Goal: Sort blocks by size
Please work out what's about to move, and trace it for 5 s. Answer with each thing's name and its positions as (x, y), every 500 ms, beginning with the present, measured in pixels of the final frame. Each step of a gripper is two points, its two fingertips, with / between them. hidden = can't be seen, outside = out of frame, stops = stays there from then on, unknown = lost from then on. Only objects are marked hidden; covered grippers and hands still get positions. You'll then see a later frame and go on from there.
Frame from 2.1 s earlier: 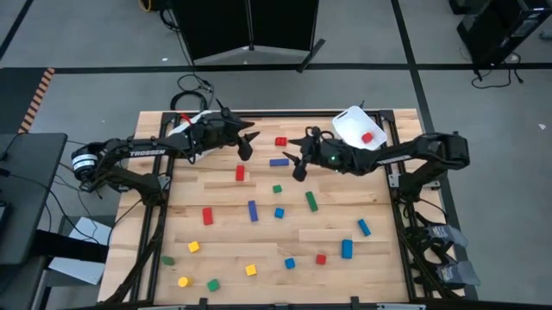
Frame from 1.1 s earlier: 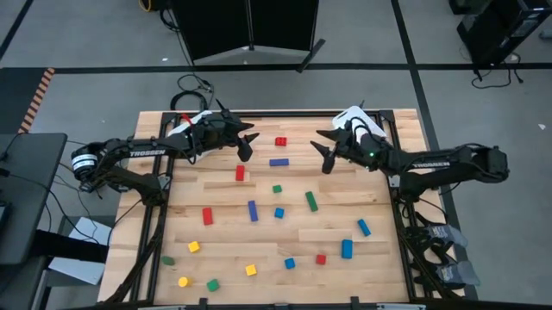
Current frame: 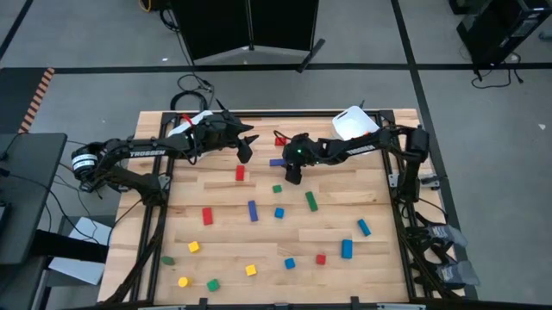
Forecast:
long indigo block: (279, 162) (279, 162) (277, 161) (253, 156) (225, 146) hidden hidden hidden hidden hidden (208, 139)
robot's left gripper: (254, 127)/(259, 135) (255, 126)/(259, 135) (259, 125)/(263, 134) (242, 116)/(246, 126) (227, 116)/(231, 126) (227, 120)/(231, 130) (228, 121)/(231, 131) (221, 121)/(225, 131) (246, 135)/(251, 143) (274, 131)/(278, 143) (280, 132)/(281, 146)
robot's right gripper: (282, 167)/(285, 156) (283, 166)/(286, 156) (283, 168)/(284, 163) (255, 160)/(257, 155) (218, 146)/(221, 141) (208, 140)/(211, 135) (209, 132)/(215, 122) (223, 123)/(227, 115) (289, 121)/(295, 113) (311, 134)/(317, 125) (312, 143)/(317, 134)

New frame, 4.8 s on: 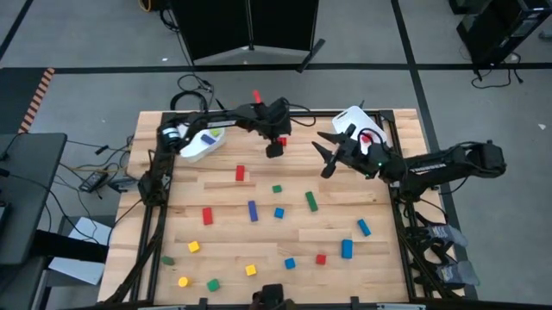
small red cube: (280, 141) (280, 141) (281, 140) (290, 132) (320, 118) (337, 115) (343, 116) hidden hidden (360, 146) (360, 146)
robot's left gripper: (280, 132)/(282, 146) (281, 131)/(282, 145) (283, 136)/(284, 147) (289, 132)/(291, 137) (323, 115)/(326, 120) (339, 115)/(342, 119) (345, 112)/(349, 117) (344, 117)/(348, 122) (342, 113)/(350, 122) (341, 108)/(341, 109) (311, 112)/(311, 112)
robot's right gripper: (312, 142)/(317, 133) (312, 143)/(317, 134) (312, 143)/(318, 134) (320, 142)/(325, 132) (337, 141)/(341, 131) (337, 145)/(342, 134) (338, 146)/(342, 135) (337, 146)/(341, 135) (336, 147)/(341, 136) (335, 150)/(339, 139) (333, 151)/(337, 139)

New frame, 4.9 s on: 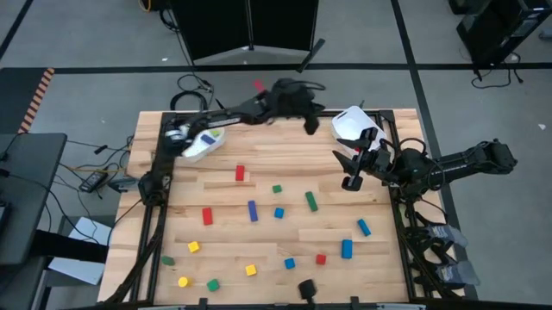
long green block: (311, 201) (311, 201) (311, 201) hidden hidden hidden (288, 180) (244, 149) (214, 130) hidden hidden
robot's left gripper: (323, 107)/(323, 107) (260, 121)/(260, 121) (233, 136)/(233, 136) (233, 140)/(233, 140) (233, 140)/(233, 140) (233, 140)/(233, 140) (232, 135)/(232, 136) (219, 126)/(219, 127) (213, 126)/(214, 126) stops
robot's right gripper: (333, 151)/(337, 139) (310, 144)/(315, 134) (292, 178)/(296, 169) (305, 205)/(314, 194) (308, 211)/(318, 201) (309, 208)/(313, 204) (295, 185)/(298, 180) (243, 149)/(245, 145) (210, 131)/(212, 127) (205, 128)/(211, 118) (199, 128)/(204, 119)

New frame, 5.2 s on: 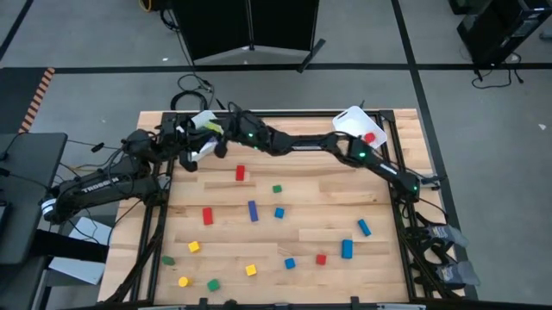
small blue cube: (279, 213) (279, 213) (279, 213) (279, 213) (279, 213) (283, 210) (302, 187) (331, 139) (345, 124) (356, 127) (358, 130)
robot's left gripper: (214, 131)/(214, 132) (236, 145)/(236, 146) (265, 176)/(264, 185) (277, 197)/(274, 212) (280, 206)/(276, 220) (285, 209)/(283, 217) (307, 180)/(307, 187) (339, 135)/(341, 141) (343, 119)/(346, 124) (342, 116)/(349, 126) (338, 109)/(339, 110)
robot's right gripper: (207, 127)/(211, 119) (273, 136)/(277, 129) (320, 142)/(325, 135) (324, 153)/(328, 145) (325, 155)/(329, 148) (325, 155)/(330, 148) (328, 157)/(333, 149) (335, 159)/(340, 149) stops

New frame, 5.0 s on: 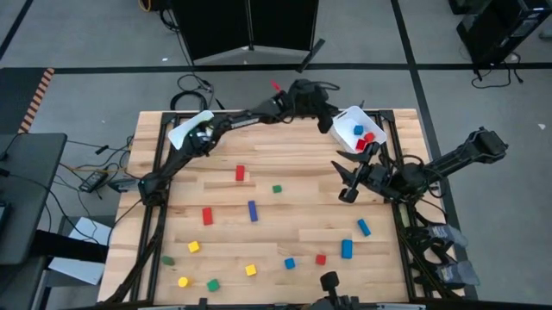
robot's left gripper: (338, 109)/(339, 110) (301, 108)/(301, 108) (254, 136)/(254, 137) (242, 162)/(242, 163) (243, 159)/(244, 160) stops
robot's right gripper: (332, 161)/(337, 151) (311, 165)/(315, 156) (277, 188)/(278, 178) (262, 202)/(261, 189) (249, 214)/(249, 199) (243, 215)/(249, 198) (290, 213)/(301, 200) (336, 246)/(352, 240) (336, 250)/(353, 245) (339, 254)/(355, 249) (334, 255)/(342, 252)

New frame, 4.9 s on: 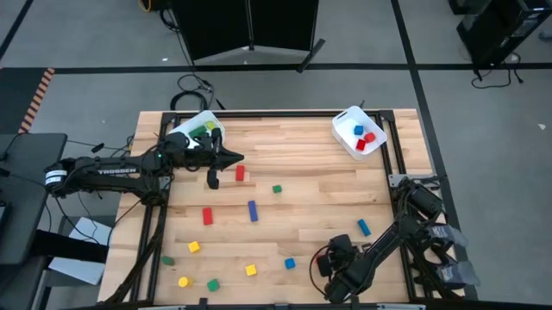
large blue rectangular block: hidden (304, 209) (236, 151) (218, 133) (205, 129) (198, 137) (193, 139) hidden (193, 139) stops
robot's left gripper: (244, 157)/(244, 157) (240, 152)/(239, 152) (218, 130)/(217, 130) (206, 123)/(206, 123) (205, 124)/(205, 124) (207, 122)/(207, 123) (225, 133)/(225, 133) (236, 164)/(236, 170) (237, 193)/(236, 202) (268, 173)/(270, 187) (278, 176)/(273, 190)
robot's right gripper: (337, 255)/(345, 253) (302, 212)/(309, 208) (233, 150)/(237, 144) (215, 126)/(218, 121) (205, 128)/(210, 122) (199, 130)/(207, 118) (255, 139)/(261, 130) (311, 150)/(317, 141) (312, 160)/(318, 150) (313, 170)/(317, 159) (314, 176)/(318, 164)

